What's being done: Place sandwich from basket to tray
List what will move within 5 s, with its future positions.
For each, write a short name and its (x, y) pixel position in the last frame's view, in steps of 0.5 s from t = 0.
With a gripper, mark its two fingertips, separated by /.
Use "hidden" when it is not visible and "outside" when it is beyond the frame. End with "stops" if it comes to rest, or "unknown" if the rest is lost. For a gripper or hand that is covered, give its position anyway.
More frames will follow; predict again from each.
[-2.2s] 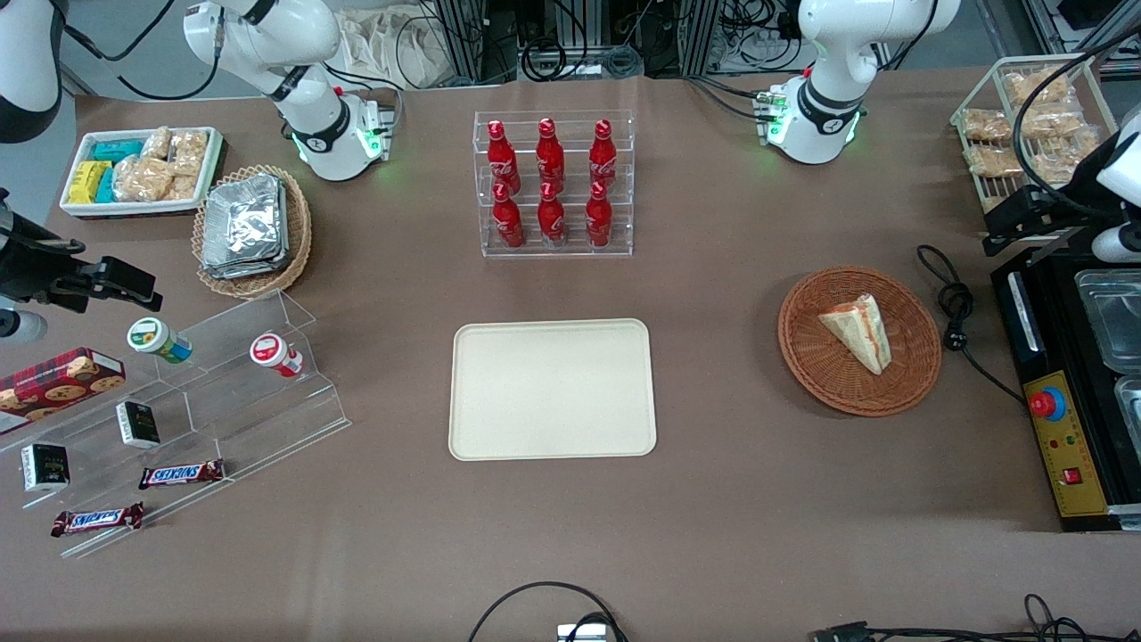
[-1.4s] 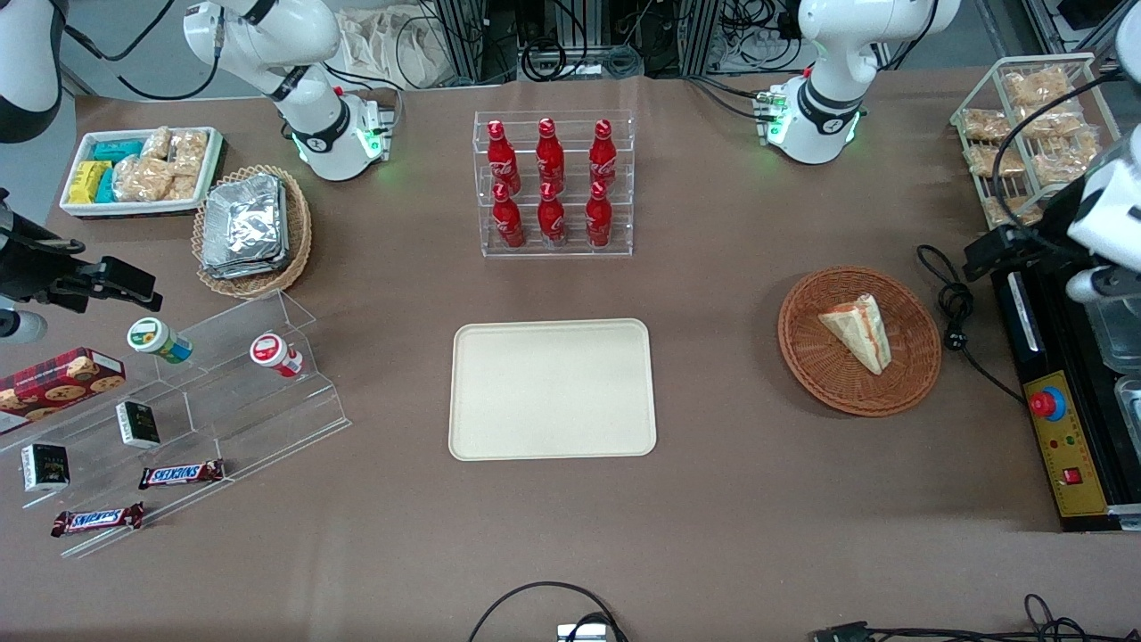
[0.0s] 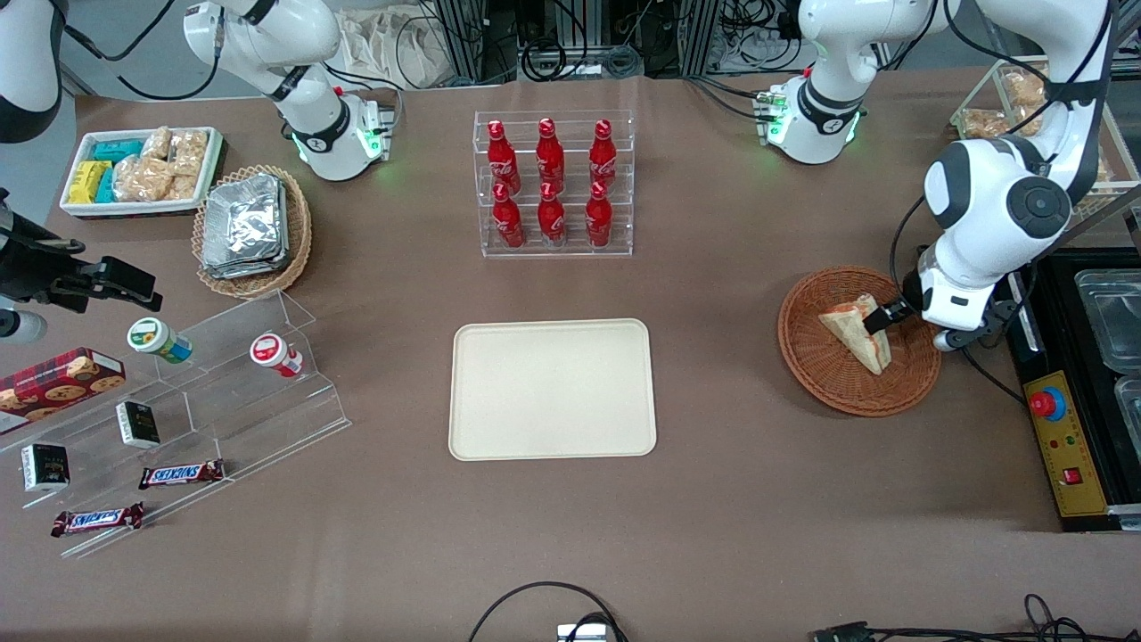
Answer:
wrapped triangular sandwich: (859, 332) (859, 332) (859, 332) (858, 333) (856, 335) (852, 328) (823, 331) (783, 342) (718, 357) (660, 369) (627, 378)
gripper: (872, 328)/(913, 305) (870, 337)/(907, 312) (864, 340)/(897, 313) (857, 345)/(888, 317) (853, 341)/(866, 330) (853, 331)/(864, 323) (825, 320)/(835, 316) (777, 324)/(789, 322) (711, 338)/(723, 338) (657, 353)/(669, 353) (624, 365)/(635, 365)

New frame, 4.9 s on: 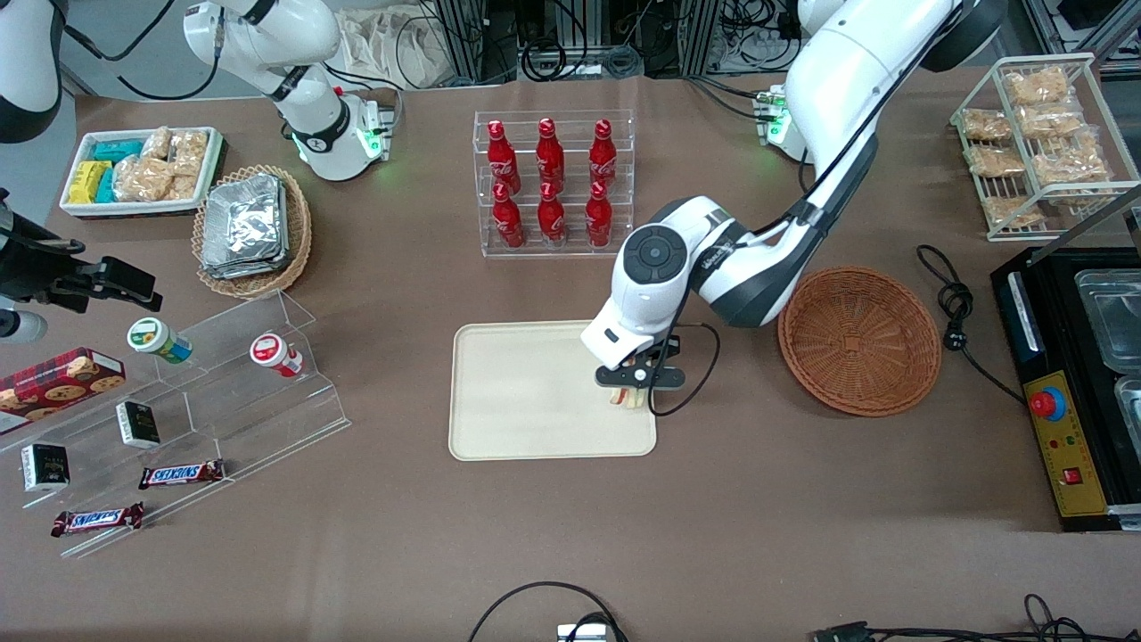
gripper: (628, 362)/(639, 363) (620, 374)/(631, 374) (612, 378)/(622, 378) (607, 376)/(620, 376) (599, 376)/(630, 376) (590, 385)/(637, 382) (624, 412)/(678, 401) (720, 426)/(778, 408) (799, 409)/(863, 392) (901, 358)/(974, 350) (958, 300)/(1037, 297)

